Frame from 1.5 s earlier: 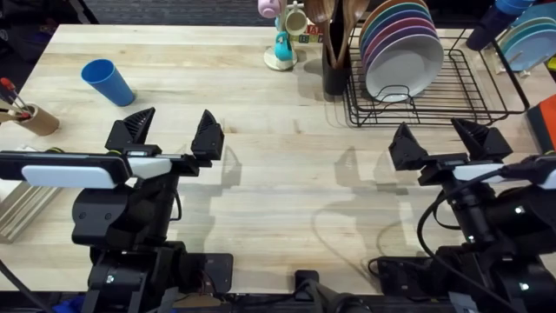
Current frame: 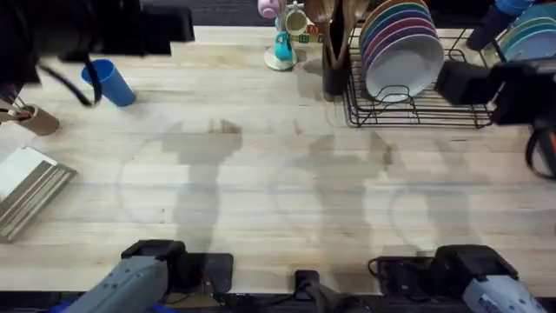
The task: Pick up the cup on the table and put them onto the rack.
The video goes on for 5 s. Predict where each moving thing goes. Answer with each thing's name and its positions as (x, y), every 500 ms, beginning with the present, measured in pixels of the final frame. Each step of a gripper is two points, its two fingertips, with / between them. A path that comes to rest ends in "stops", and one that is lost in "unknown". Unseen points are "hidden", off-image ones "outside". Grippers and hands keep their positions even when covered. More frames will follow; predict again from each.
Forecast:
blue plastic cup: (109, 83) (109, 83) (109, 83) (109, 83) (109, 83) (109, 83) (123, 74) (158, 52) (193, 30) hidden hidden
robot's left gripper: (106, 21)/(172, 24) (80, 18)/(147, 19) (33, 36)/(96, 28) (62, 52)/(114, 44) (81, 60)/(127, 52) (104, 71)/(144, 63) (131, 69)/(133, 69) (125, 69)/(125, 69) (177, 17)/(177, 17) (277, 14)/(277, 14) (363, 21)/(364, 21)
robot's right gripper: (452, 60)/(515, 58) (444, 38)/(503, 37) (443, 29)/(503, 27) (442, 29)/(502, 27) (442, 29)/(502, 28) (442, 29)/(502, 28) (442, 29)/(502, 27) (442, 29)/(502, 27) (445, 30)/(505, 28) (446, 56)/(505, 56) (474, 79)/(537, 87)

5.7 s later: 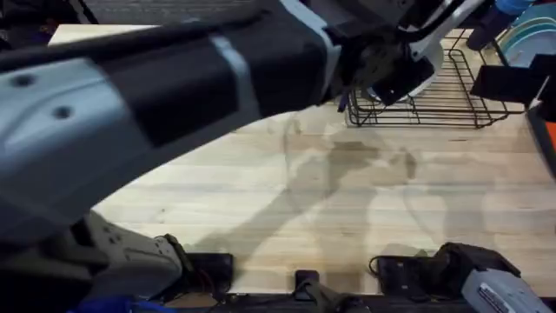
robot's left gripper: (405, 69)/(405, 69) (398, 85)/(398, 85) (387, 93)/(387, 93) (386, 92)/(386, 92) (382, 94)/(385, 98) (386, 83)/(393, 90) (376, 41)/(395, 63) outside/(329, 34) outside/(249, 7) outside outside/(204, 3)
robot's right gripper: (488, 78)/(554, 86) (488, 78)/(554, 86) (482, 77)/(546, 85) (481, 77)/(545, 85) (481, 77)/(545, 85) (481, 77)/(545, 85) (481, 77)/(545, 85) (476, 91)/(539, 99) (535, 114)/outside outside outside

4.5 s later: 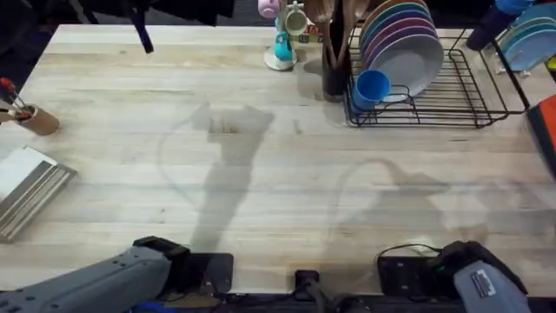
robot's left gripper: outside outside/(204, 3) outside/(204, 3) outside/(204, 3) outside/(204, 3) outside/(204, 3) outside/(204, 3) outside/(204, 3) outside/(204, 3) outside/(204, 3) outside/(193, 3)

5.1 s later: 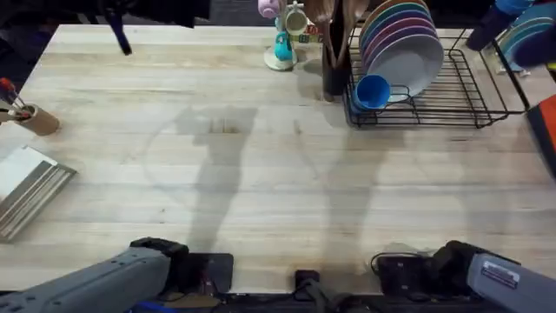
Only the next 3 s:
dark navy cup: (545, 44) (434, 40) (412, 61) (387, 79) (383, 81) (380, 85) (376, 89)
robot's left gripper: outside/(185, 5) outside/(166, 8) (90, 2)/(159, 13) stops
robot's right gripper: outside (431, 29)/(431, 29) (406, 54)/(407, 54) (383, 64)/(383, 64) (376, 69)/(377, 69) (369, 76)/(369, 76) (367, 78)/(371, 76)

